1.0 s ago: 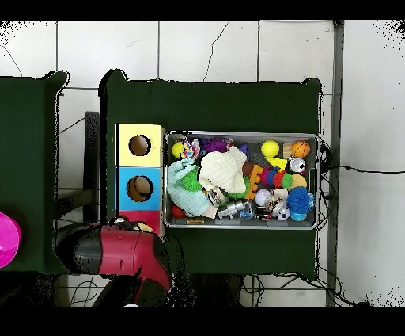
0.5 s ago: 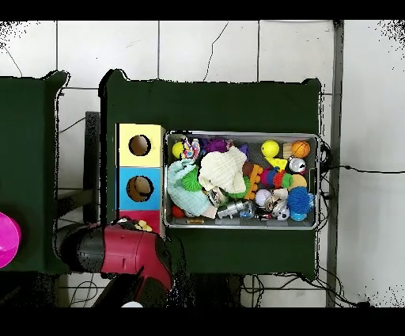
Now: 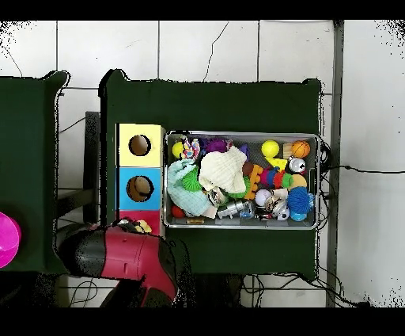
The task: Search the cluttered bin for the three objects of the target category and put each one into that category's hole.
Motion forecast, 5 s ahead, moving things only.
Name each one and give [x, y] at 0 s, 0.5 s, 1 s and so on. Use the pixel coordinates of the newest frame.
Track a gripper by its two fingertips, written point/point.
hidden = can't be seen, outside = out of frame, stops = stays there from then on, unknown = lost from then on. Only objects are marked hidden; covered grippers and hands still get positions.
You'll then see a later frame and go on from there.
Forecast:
robot gripper: [138, 224]/[134, 236] [139, 225]/[134, 236] [135, 225]/[132, 237] [136, 227]/[132, 239] [137, 229]/[133, 241] [137, 230]/[133, 242] [134, 233]/[131, 246] [131, 237]/[128, 251] [133, 232]/[130, 247] [132, 219]/[128, 236] [128, 216]/[125, 233]

